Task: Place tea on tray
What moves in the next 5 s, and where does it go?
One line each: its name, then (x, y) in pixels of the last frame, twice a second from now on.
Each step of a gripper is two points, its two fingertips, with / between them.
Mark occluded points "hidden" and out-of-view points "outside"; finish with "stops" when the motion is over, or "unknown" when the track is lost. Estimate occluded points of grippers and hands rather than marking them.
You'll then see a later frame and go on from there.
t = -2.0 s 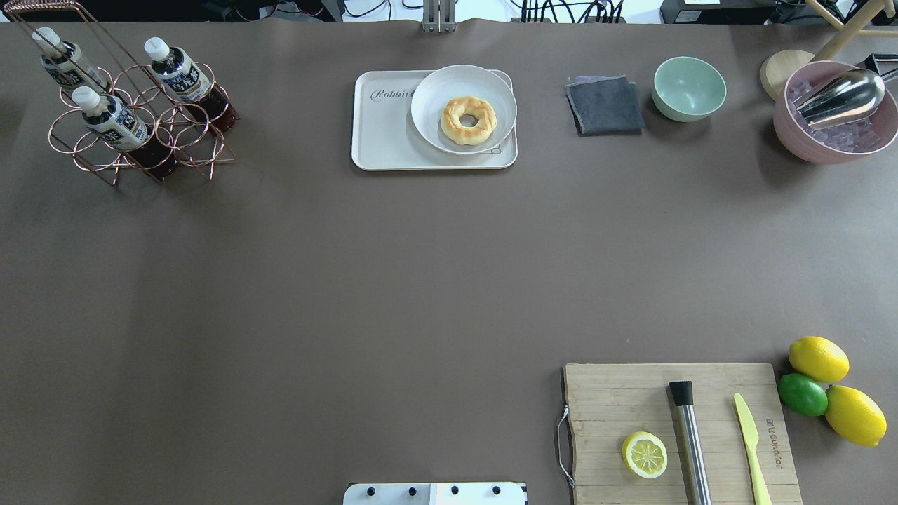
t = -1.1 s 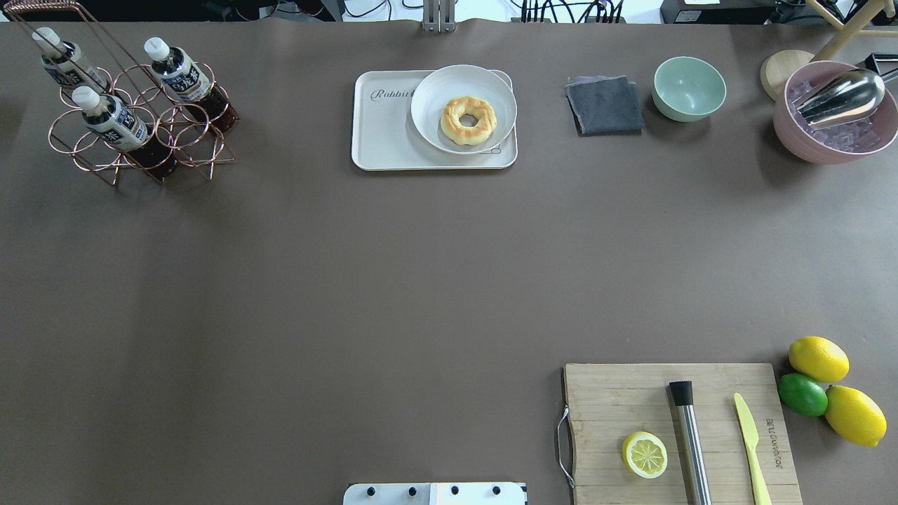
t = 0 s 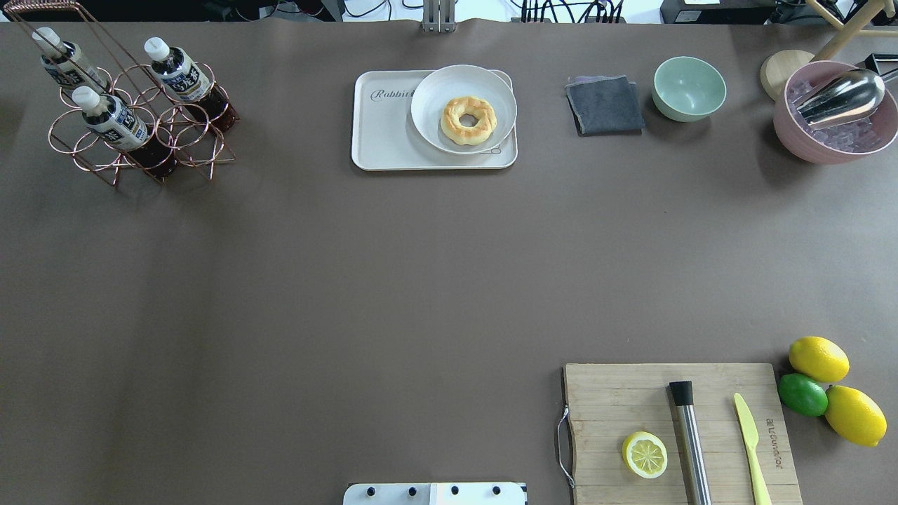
robot's left gripper: outside outside outside outside (1, 105)/(61, 116) (29, 88)/(85, 96) (44, 89)/(96, 97) (56, 91)/(100, 98) (59, 93)/(99, 100) (62, 94)/(98, 100) (65, 80)/(85, 83)

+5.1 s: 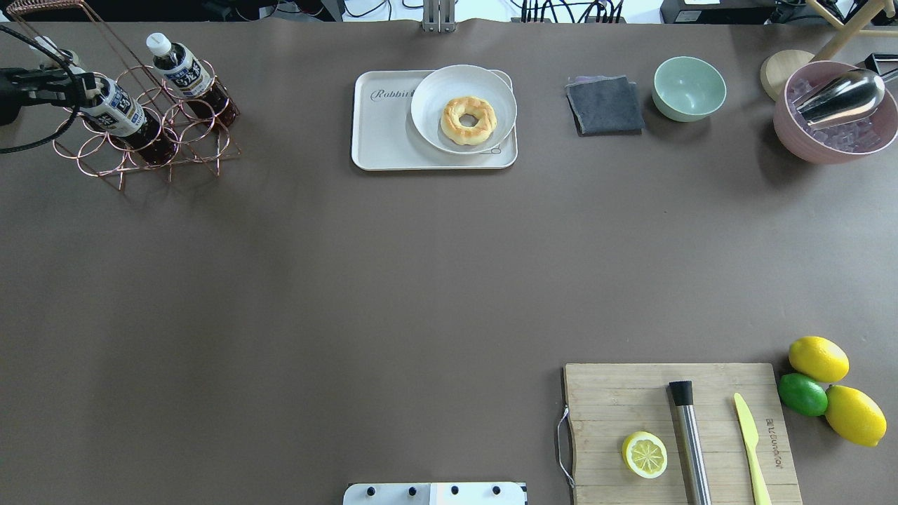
tea bottle with white cap: (125, 121) (127, 97) (130, 73) (225, 110) (363, 185) (412, 231) (433, 256) stops
robot's left gripper: (60, 73)/(80, 77) outside/(14, 7) outside (208, 42)/(233, 47) (340, 128)/(363, 133) (399, 194)/(420, 200) (415, 221)/(436, 227) (400, 216)/(454, 233) (318, 177)/(379, 195) (119, 141)/(178, 164) outside
robot's right gripper: outside outside outside outside (828, 137)/(870, 108) (754, 130)/(791, 99) (733, 130)/(769, 100) (729, 130)/(766, 99) (679, 133)/(716, 103) (557, 169)/(598, 136) (448, 209)/(497, 172)

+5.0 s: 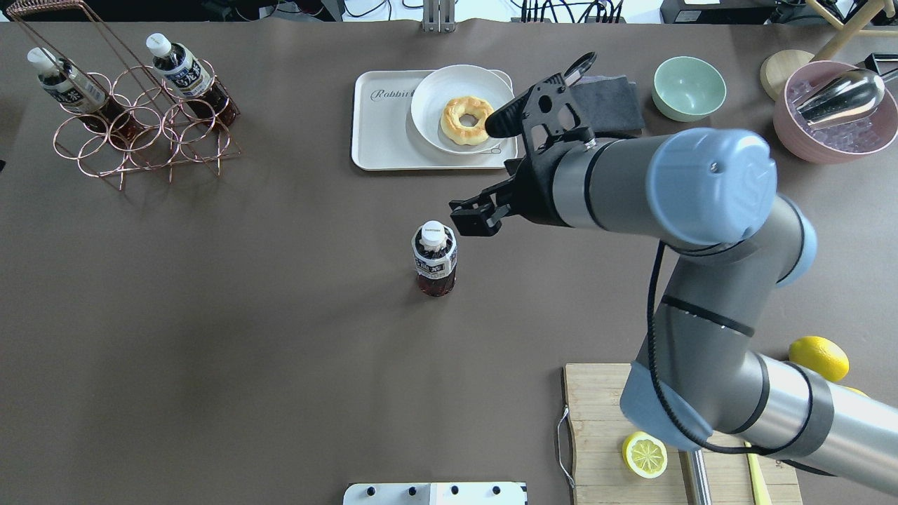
tea bottle with white cap: (436, 260) (436, 260) (436, 260) (436, 260) (431, 247) (417, 205) (399, 139) (383, 89) (381, 84) (386, 87) (387, 88)
robot's right gripper: (455, 206)/(503, 169) (403, 235)/(455, 199) (399, 244)/(449, 210) (402, 249)/(445, 220) (409, 238)/(428, 225) (403, 182)/(423, 170) (387, 98)/(408, 90) (356, 48)/(376, 42) (352, 47)/(371, 41) (357, 52)/(376, 46) (357, 53)/(377, 46)

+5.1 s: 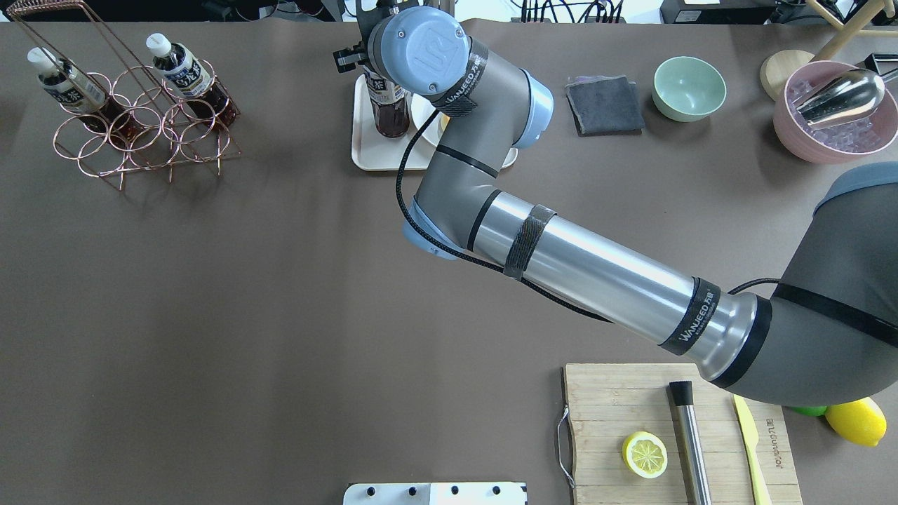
robot's right gripper: (355, 51)/(376, 45) (360, 33)/(417, 30) (537, 79)/(586, 83) (743, 145)/(791, 150) outside outside outside stops

